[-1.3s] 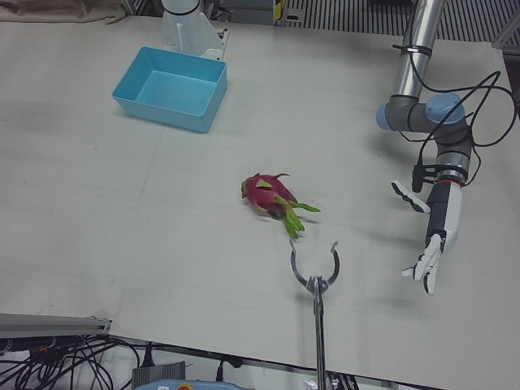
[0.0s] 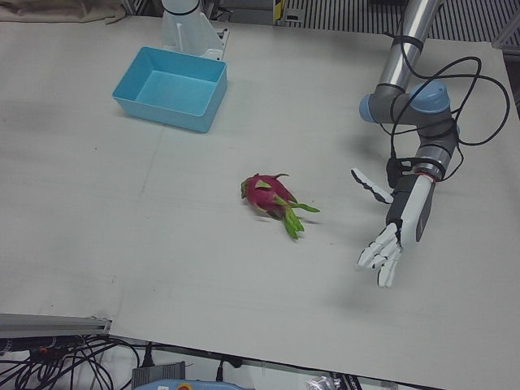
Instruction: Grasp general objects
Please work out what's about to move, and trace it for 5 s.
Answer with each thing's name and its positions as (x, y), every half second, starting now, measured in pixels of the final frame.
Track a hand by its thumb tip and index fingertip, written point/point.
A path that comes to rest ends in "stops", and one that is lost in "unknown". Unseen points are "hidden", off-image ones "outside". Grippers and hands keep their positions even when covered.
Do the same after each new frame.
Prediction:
pink dragon fruit: (274, 199) (274, 199) (274, 199) (274, 199) (274, 199) (274, 199) (274, 199) (272, 199) (268, 194) (261, 184) (254, 174)
five-fingered robot hand: (353, 170)/(357, 266) (321, 164)/(312, 240) (299, 162)/(277, 220) (292, 166)/(260, 212) (288, 168)/(256, 212) (284, 170)/(252, 212) (280, 172)/(248, 211) (277, 173)/(249, 216) (274, 170)/(248, 214) (269, 163)/(245, 204) (265, 155)/(242, 193)

